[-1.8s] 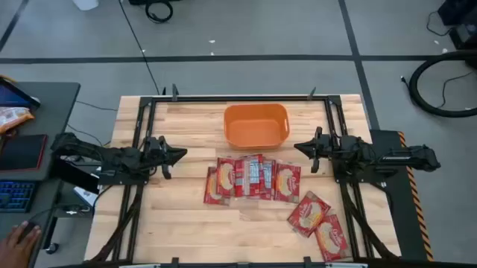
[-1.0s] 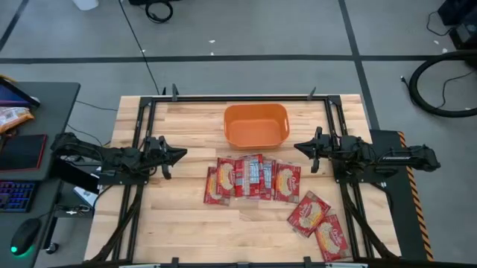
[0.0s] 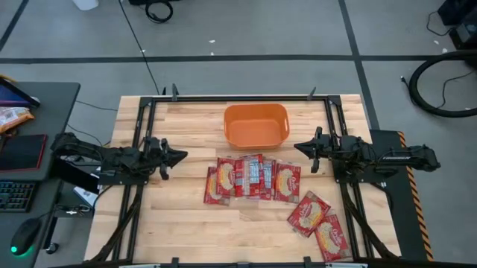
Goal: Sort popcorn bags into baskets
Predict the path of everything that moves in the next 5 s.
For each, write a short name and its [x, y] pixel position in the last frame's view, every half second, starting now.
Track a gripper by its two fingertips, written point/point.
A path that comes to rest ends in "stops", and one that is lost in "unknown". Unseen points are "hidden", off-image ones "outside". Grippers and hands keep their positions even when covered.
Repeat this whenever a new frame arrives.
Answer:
red popcorn bag: [229, 177] [229, 177] [229, 177] [229, 177] [229, 177] [229, 177] [229, 177] [231, 177] [238, 162] [244, 146] [250, 130]
robot's left gripper: [188, 154]/[188, 155] [189, 160]/[189, 161] [192, 167]/[192, 169] [208, 175]/[208, 177] [219, 174]/[217, 180] [219, 172]/[215, 176] [223, 173]/[217, 176] [226, 172]/[224, 174] [223, 172]/[223, 172] [243, 140]/[243, 140] [247, 127]/[248, 127]

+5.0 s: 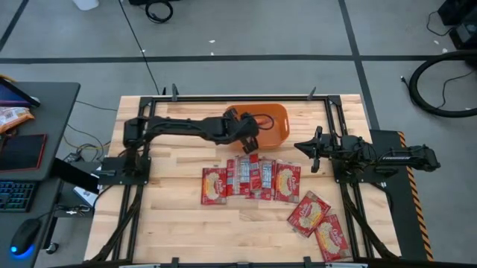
red popcorn bag: [214, 185] [214, 185] [214, 185] [214, 185] [214, 185] [214, 185] [214, 185] [214, 185] [215, 185] [217, 185] [236, 157]
robot's left gripper: [247, 127]/[248, 127] [238, 122]/[239, 123] [249, 140]/[249, 145] [208, 191]/[207, 196] [200, 181]/[197, 185] [196, 172]/[192, 177] [203, 178]/[198, 182] [207, 180]/[201, 182] [207, 184]/[204, 185] [209, 181]/[208, 181] [232, 157]/[233, 157]

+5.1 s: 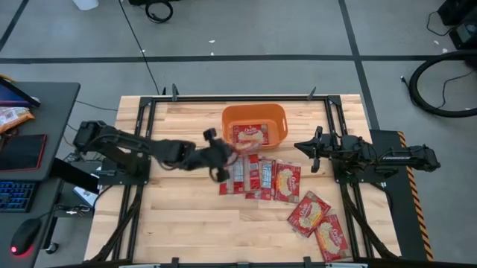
red popcorn bag: [240, 150] [243, 145] [246, 140] [249, 136] stops
red popcorn bag with blue label: [232, 176] [229, 176] [225, 176] [223, 176] [223, 176] [224, 177] [225, 177] [226, 181] [238, 171] [246, 141] [250, 129]
robot's left gripper: [235, 150]/[235, 151] [249, 135]/[249, 135] [242, 133]/[244, 134] [250, 151]/[250, 155] [226, 173]/[222, 177] [211, 163]/[204, 168] [217, 167]/[212, 171] [213, 174]/[212, 174] [219, 174]/[219, 175] [238, 149]/[239, 149] [241, 135]/[241, 135]

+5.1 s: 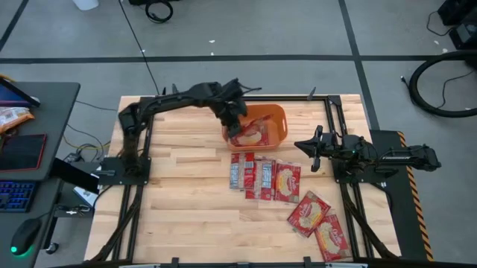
robot's left gripper: [241, 133]/[241, 133] [238, 138]/[238, 138] [240, 135]/[240, 138] [244, 141]/[243, 145] [248, 170]/[245, 176] [244, 181]/[242, 192] [245, 181]/[245, 191] [244, 181]/[244, 191] [241, 180]/[241, 187] [239, 184]/[239, 184] [245, 168]/[245, 168]

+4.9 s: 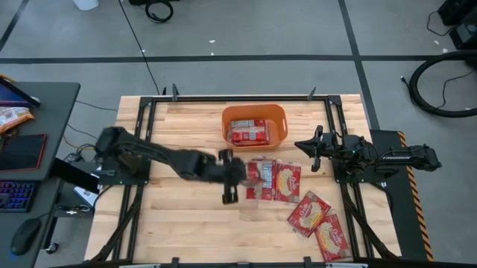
red popcorn bag with blue label: [248, 174] [252, 139] [254, 125] [254, 128] [255, 131] [258, 132] stops
robot's left gripper: [242, 176]/[242, 176] [256, 138]/[256, 138] [264, 120]/[264, 120] [244, 123]/[245, 124] [237, 128]/[239, 133] [235, 136]/[236, 141] [235, 148]/[235, 153] [224, 149]/[224, 154] [214, 150]/[215, 155] stops
robot's right gripper: [294, 144]/[294, 143] [296, 140]/[296, 139] [297, 139]/[297, 138] [295, 148]/[295, 148] [295, 156]/[294, 156] [289, 159]/[289, 158] [271, 168]/[271, 168] [258, 172]/[258, 171] [255, 186]/[256, 177] [259, 193]/[260, 182] [254, 202]/[254, 192]

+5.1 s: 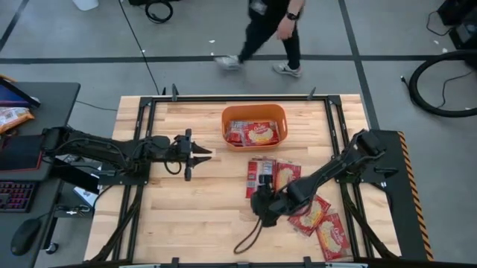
red popcorn bag with blue label: [261, 179] [261, 179] [261, 177] [261, 178] [259, 181] [259, 188] [257, 184] [256, 182] [254, 180] stops
robot's left gripper: [213, 153]/[213, 157] [212, 153]/[212, 158] [212, 154]/[212, 158] [212, 154]/[212, 158] [212, 154]/[212, 159] [212, 155]/[212, 159] [221, 164]/[221, 169] [234, 165]/[233, 174] [243, 167]/[242, 176] [243, 168]/[243, 172] [243, 167]/[243, 169]
robot's right gripper: [254, 205]/[253, 195] [252, 212]/[249, 199] [261, 199]/[260, 190] [261, 193]/[261, 193] [260, 191]/[260, 190] [260, 182]/[259, 182] [259, 175]/[259, 174] [257, 172]/[257, 172] [255, 171]/[255, 171] [252, 173]/[252, 172] [254, 178]/[255, 172]

